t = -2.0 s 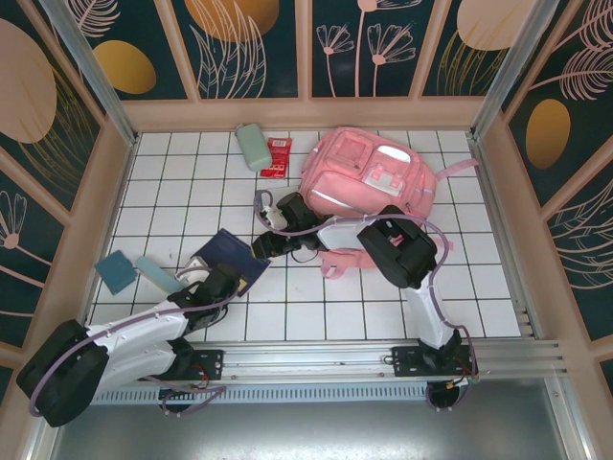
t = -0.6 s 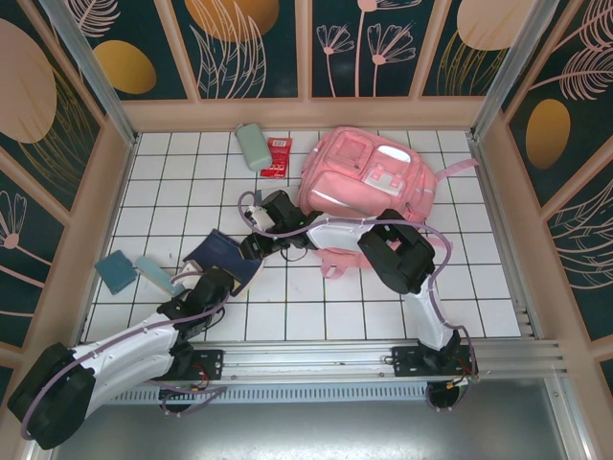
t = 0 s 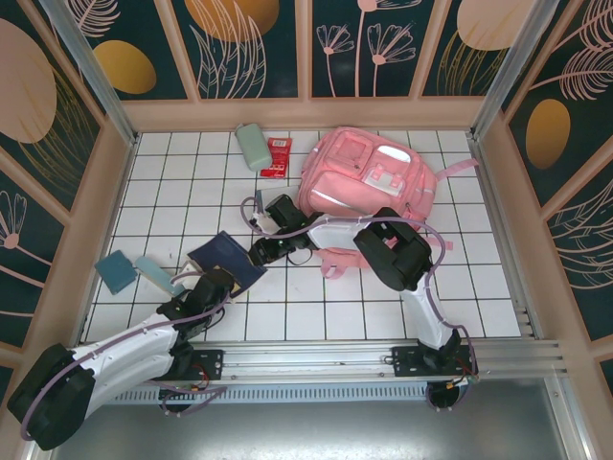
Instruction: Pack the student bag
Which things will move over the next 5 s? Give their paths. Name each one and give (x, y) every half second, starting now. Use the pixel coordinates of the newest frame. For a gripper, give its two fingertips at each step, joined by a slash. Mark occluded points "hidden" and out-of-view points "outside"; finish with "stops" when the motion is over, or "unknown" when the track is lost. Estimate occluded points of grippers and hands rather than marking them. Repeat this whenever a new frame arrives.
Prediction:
navy notebook with yellow label: (227, 264) (235, 265) (245, 264) (260, 258) (259, 258) (258, 257) (258, 257) (257, 256) (257, 255) (264, 247) (273, 233)
robot's left gripper: (220, 283)/(225, 276) (219, 283)/(226, 274) (230, 277)/(244, 268) (234, 269)/(247, 262) (239, 275)/(250, 269) (241, 274)/(246, 271) (241, 274)/(246, 272) (241, 274)/(246, 272) (243, 273)/(248, 270) (239, 268)/(255, 258) (265, 241)/(278, 233)
robot's right gripper: (250, 261)/(255, 259) (251, 265)/(255, 263) (265, 262)/(270, 261) (272, 254)/(280, 252) (274, 250)/(282, 247) (272, 250)/(280, 248) (269, 245)/(276, 244) (273, 248)/(279, 248) (262, 264)/(267, 264) (271, 257)/(273, 257) (287, 232)/(288, 232)

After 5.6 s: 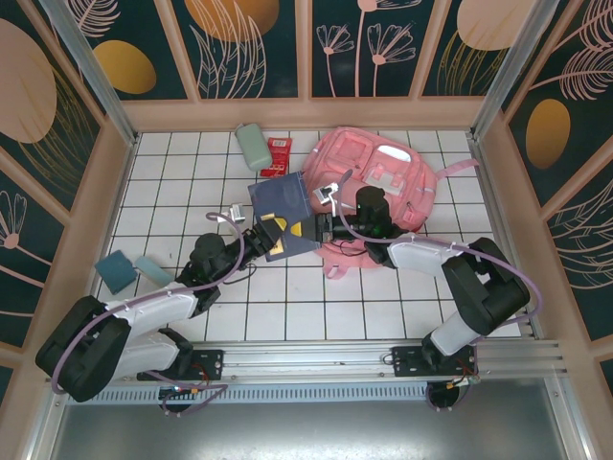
navy notebook with yellow label: (284, 216) (285, 216) (286, 215) (286, 215) (289, 216) (286, 216) (279, 216) (272, 215) (269, 217) (274, 219) (301, 217)
robot's left gripper: (278, 226)/(285, 222) (273, 230)/(283, 224) (277, 225)/(279, 224) (273, 227)/(278, 224) (276, 228)/(277, 227) (277, 230)/(278, 229) (275, 229)/(275, 228) (267, 230)/(267, 229) (256, 231)/(257, 231) (257, 234)/(258, 234) (278, 248)/(279, 247)
robot's right gripper: (292, 229)/(293, 229) (294, 228)/(294, 228) (295, 228)/(295, 228) (295, 227)/(296, 227) (297, 227)/(298, 228) (308, 226)/(316, 225) (340, 229)/(357, 227) (327, 239)/(345, 233) (322, 239)/(336, 232) (331, 227)/(331, 227) (328, 189)/(329, 188)

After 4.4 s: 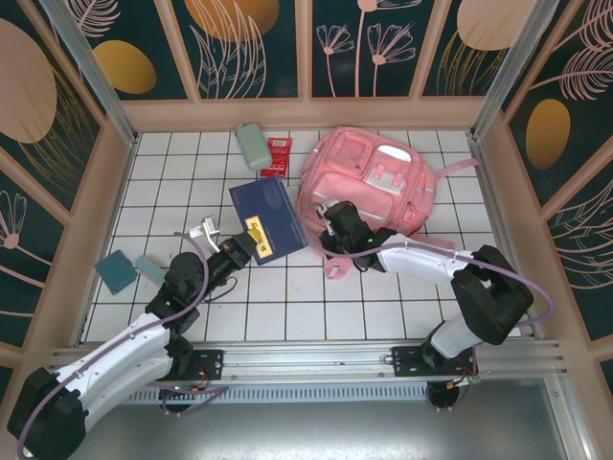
navy notebook with yellow label: (268, 219) (296, 217) (323, 215) (337, 209) (345, 206) hidden hidden hidden hidden hidden hidden
robot's left gripper: (256, 232)/(257, 232) (270, 247)/(271, 247) (304, 228)/(305, 227) (327, 220)/(328, 219) (332, 225)/(342, 215) (339, 234)/(347, 228) (353, 220)/(360, 215) (359, 210)/(371, 201) (327, 227)/(344, 216) (276, 225)/(295, 213) (259, 199)/(277, 188)
robot's right gripper: (329, 233)/(330, 233) (330, 195)/(330, 195) (327, 185)/(328, 185) (325, 187)/(326, 187) (325, 188)/(325, 188) (325, 189)/(325, 189) (323, 190)/(323, 190) (327, 185)/(327, 185) (330, 190)/(330, 190) (332, 199)/(332, 199) (331, 202)/(331, 202)

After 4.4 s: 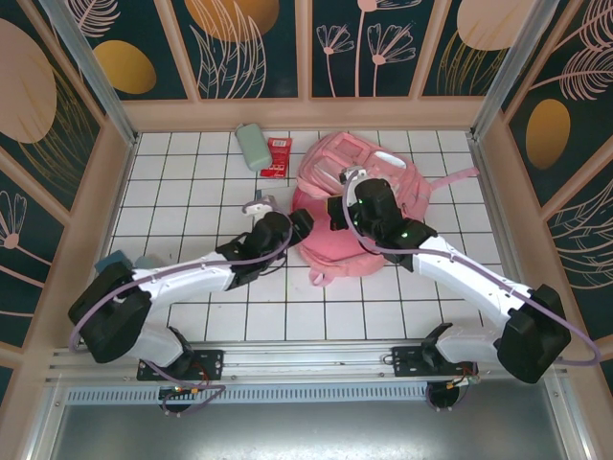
flat grey calculator: (278, 202) (276, 206) (274, 210) (272, 214) (258, 244) hidden hidden (239, 259) stops
robot's left gripper: (287, 227)/(306, 215) (259, 203)/(277, 192) (272, 173)/(289, 163) (261, 198)/(278, 189) (231, 240)/(248, 226) (260, 248)/(275, 243) (273, 254)/(289, 250) (259, 240)/(281, 233) (226, 251)/(258, 239) (223, 271)/(254, 259) (227, 269)/(257, 257)

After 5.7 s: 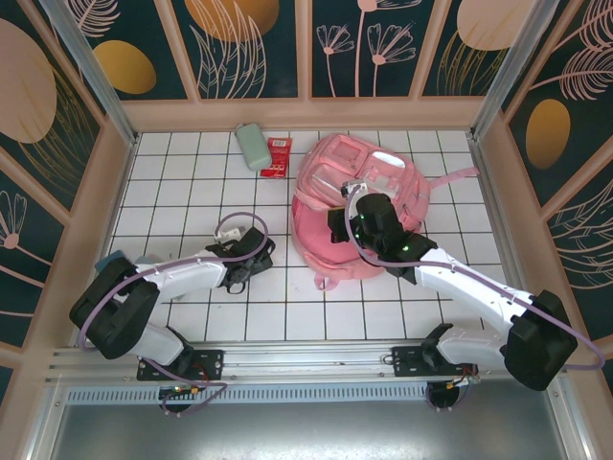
pink backpack: (359, 206) (359, 206) (359, 206) (361, 207) (367, 208) (373, 206) (375, 205) (374, 205) (374, 205) (371, 207) (369, 211)
flat grey calculator: (240, 257) (242, 253) (252, 240) (291, 226) hidden hidden (343, 222) (342, 226) (342, 226) (338, 230) (335, 235)
robot's left gripper: (228, 270)/(259, 257) (228, 271)/(258, 260) (233, 266)/(260, 256) (270, 248)/(298, 243) (322, 232)/(350, 230) (334, 214)/(361, 210) (326, 225)/(357, 221) (317, 231)/(333, 226) (295, 215)/(318, 206) (246, 187)/(277, 176) (245, 159)/(273, 149)
robot's right gripper: (331, 211)/(331, 211) (331, 211)/(331, 211) (333, 210)/(333, 210) (345, 193)/(346, 193) (347, 192)/(347, 192) (365, 188)/(366, 188) (360, 192)/(360, 192) (359, 192)/(360, 192) (355, 199)/(355, 199) (344, 217)/(344, 217) (345, 219)/(345, 219)

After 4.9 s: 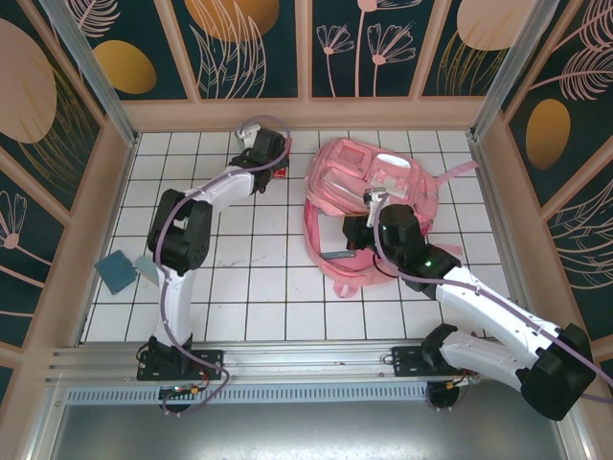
mint green pencil case: (254, 147) (255, 147) (256, 147) (265, 166) (277, 188) (293, 209) (324, 217) (326, 201) (324, 200) (324, 199) hidden
robot's left gripper: (244, 162)/(273, 152) (238, 164)/(265, 155) (244, 164)/(263, 159) (235, 177)/(253, 171) (247, 205)/(267, 202) (275, 241)/(294, 241) (301, 242)/(320, 244) (306, 218)/(329, 217) (297, 222)/(327, 220) (311, 228)/(311, 228) (317, 207)/(318, 207)
robot's right gripper: (344, 218)/(345, 218) (346, 219)/(346, 219) (346, 219)/(346, 219) (347, 215)/(347, 215) (352, 200)/(353, 200) stops

